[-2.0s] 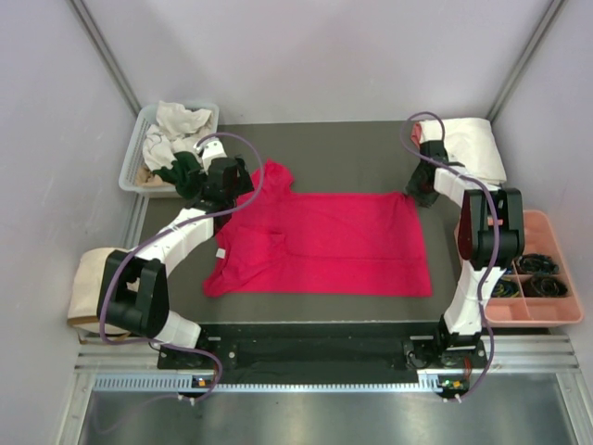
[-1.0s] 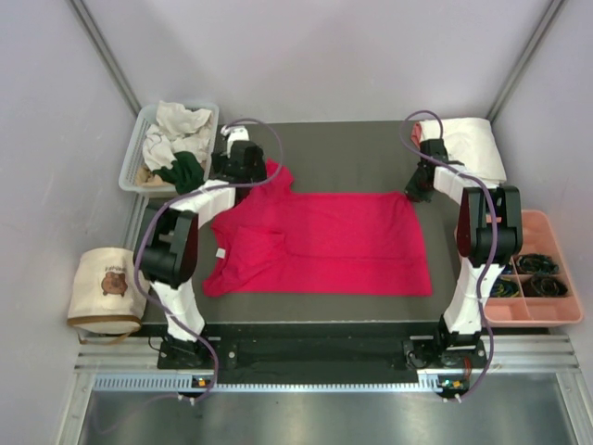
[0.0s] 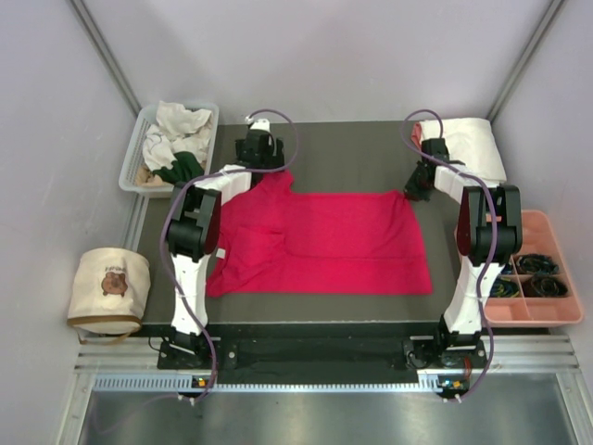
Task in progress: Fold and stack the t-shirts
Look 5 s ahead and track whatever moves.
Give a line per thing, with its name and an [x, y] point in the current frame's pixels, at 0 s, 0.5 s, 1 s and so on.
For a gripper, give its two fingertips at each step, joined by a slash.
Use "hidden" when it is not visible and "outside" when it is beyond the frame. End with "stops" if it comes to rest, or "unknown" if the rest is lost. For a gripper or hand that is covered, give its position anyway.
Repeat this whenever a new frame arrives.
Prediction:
robot's left gripper: [251, 163]/[277, 162] [258, 162]/[277, 161] [263, 164]/[276, 163] [264, 164]/[275, 163] [264, 163]/[275, 163] [264, 163]/[275, 163] [264, 163]/[275, 162] [268, 161]/[270, 161] [266, 161]/[266, 161] [256, 158]/[256, 158] [248, 169]/[248, 169]
robot's right gripper: [407, 198]/[407, 198] [407, 197]/[407, 197] [407, 197]/[407, 197] [406, 197]/[406, 197] [405, 197]/[405, 197] [405, 197]/[405, 197] [404, 196]/[404, 196] [404, 196]/[404, 196] [404, 196]/[404, 196] [408, 200]/[408, 200] [422, 196]/[422, 196]

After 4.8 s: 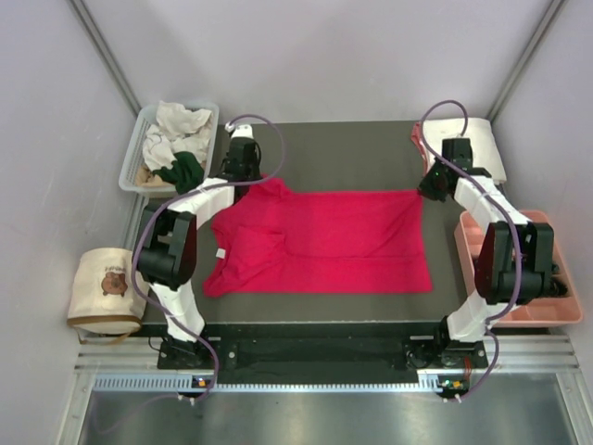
red t-shirt: [318, 241] [316, 244] [317, 249] [318, 255] stops
robot's left gripper: [251, 170]/[251, 170] [238, 171]/[238, 171] [224, 193]/[224, 193] [215, 214]/[215, 214] [216, 235]/[216, 235] [215, 242]/[215, 242] [208, 246]/[212, 243] [203, 232]/[215, 225] [212, 221]/[226, 214] [215, 223]/[229, 216] [208, 237]/[221, 228]
robot's right gripper: [421, 193]/[421, 193] [422, 208]/[422, 208] [426, 214]/[426, 214] [424, 230]/[424, 230] [422, 238]/[422, 238] [417, 243]/[421, 246] [416, 238]/[428, 247] [415, 237]/[428, 246] [412, 213]/[424, 221] stops

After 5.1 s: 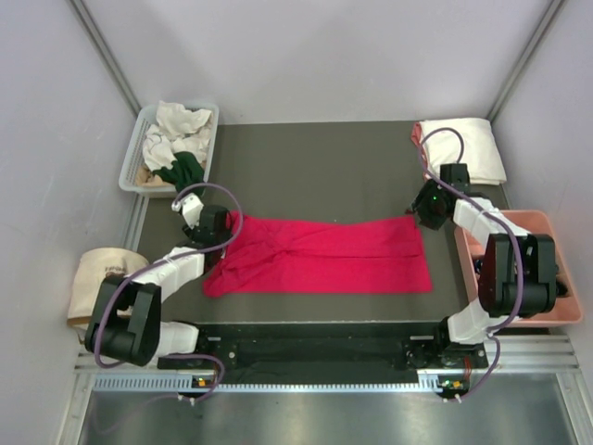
red t-shirt: [318, 256] [318, 256] [318, 256] [318, 256] [318, 256] [318, 256] [318, 256] [317, 256] [316, 257] [323, 248] [338, 231]
robot's left gripper: [208, 239]/[220, 231] [208, 242]/[219, 234] [197, 232]/[218, 215] [194, 236]/[216, 218] [192, 240]/[214, 221] [190, 243]/[212, 224] [190, 246]/[212, 227] [189, 248]/[211, 229] stops
robot's right gripper: [408, 212]/[420, 221] [404, 208]/[416, 217] [347, 172]/[360, 175] [314, 194]/[328, 191] [293, 216]/[307, 206] [281, 224]/[294, 211] [275, 232]/[287, 217] [274, 236]/[280, 228] [276, 237]/[276, 237] [270, 224]/[270, 224] [295, 192]/[295, 192]

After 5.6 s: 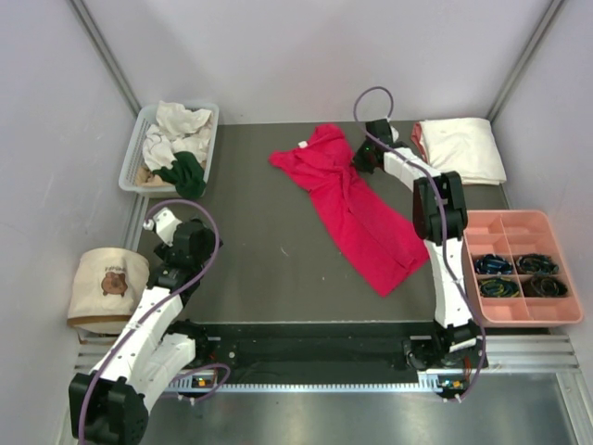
red t-shirt: [357, 209] [365, 207] [366, 207] [366, 207] [366, 207] [368, 208] [354, 227] [343, 231] [333, 233] stops
robot's left gripper: [187, 255]/[210, 236] [210, 255]/[233, 239] [276, 253]/[299, 247] [327, 250]/[346, 246] [350, 248]/[365, 245] [356, 255]/[356, 255] [328, 275]/[328, 275] [307, 276]/[307, 276] [292, 279]/[292, 279] [282, 257]/[311, 259] [272, 204]/[293, 198]
robot's right gripper: [353, 166]/[353, 166] [372, 166]/[372, 166] [372, 166]/[372, 166] [372, 166]/[372, 166] [370, 161]/[378, 167] [381, 160]/[400, 172] [383, 161]/[408, 176] [384, 170]/[409, 185] [382, 175]/[407, 189] [382, 176]/[407, 190] [376, 176]/[401, 190]

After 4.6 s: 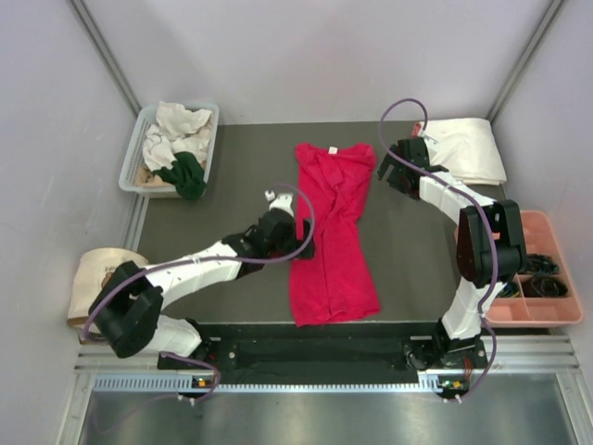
red t-shirt: [332, 234] [332, 234] [332, 234] [332, 234] [332, 233] [330, 231] [328, 229] [325, 226] stops
robot's left gripper: [285, 245]/[314, 246] [274, 200]/[294, 194] [286, 172]/[303, 167] [297, 160]/[303, 157] [302, 157]/[302, 157] [294, 153]/[294, 153] [290, 152]/[290, 152] [284, 151]/[284, 151] [275, 150]/[282, 143] [263, 175]/[276, 161] [292, 224]/[314, 218]
robot's right gripper: [381, 176]/[407, 190] [375, 176]/[400, 189] [372, 173]/[397, 187] [371, 177]/[395, 190] [371, 177]/[395, 190] [370, 178]/[394, 191] [367, 181]/[391, 194] [369, 180]/[393, 193] [369, 180]/[393, 193] [375, 215]/[400, 229] [372, 243]/[399, 253]

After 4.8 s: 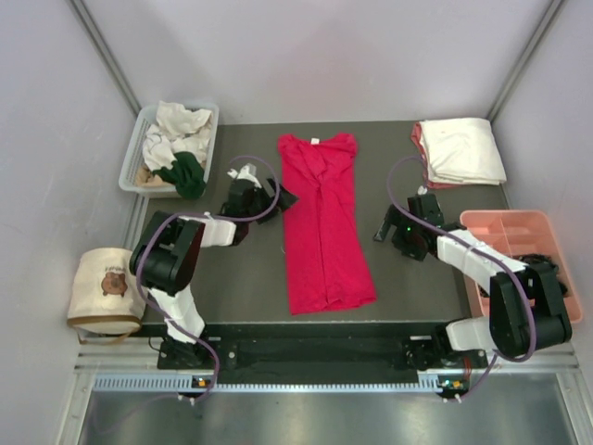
robot's left gripper: [278, 209]/[297, 198] [266, 234]/[289, 224] [242, 227]/[263, 214] [244, 232]/[265, 219] [244, 232]/[266, 219] [244, 232]/[265, 219] [244, 232]/[265, 219] [245, 233]/[266, 220] stops
robot's right gripper: [376, 238]/[402, 251] [355, 251]/[384, 252] [337, 279]/[353, 275] [335, 289]/[344, 287] [333, 293]/[341, 291] [335, 293]/[335, 293] [333, 294]/[333, 294] [323, 291]/[323, 291] [316, 296]/[316, 296] [312, 299]/[312, 299] [307, 307]/[315, 303]

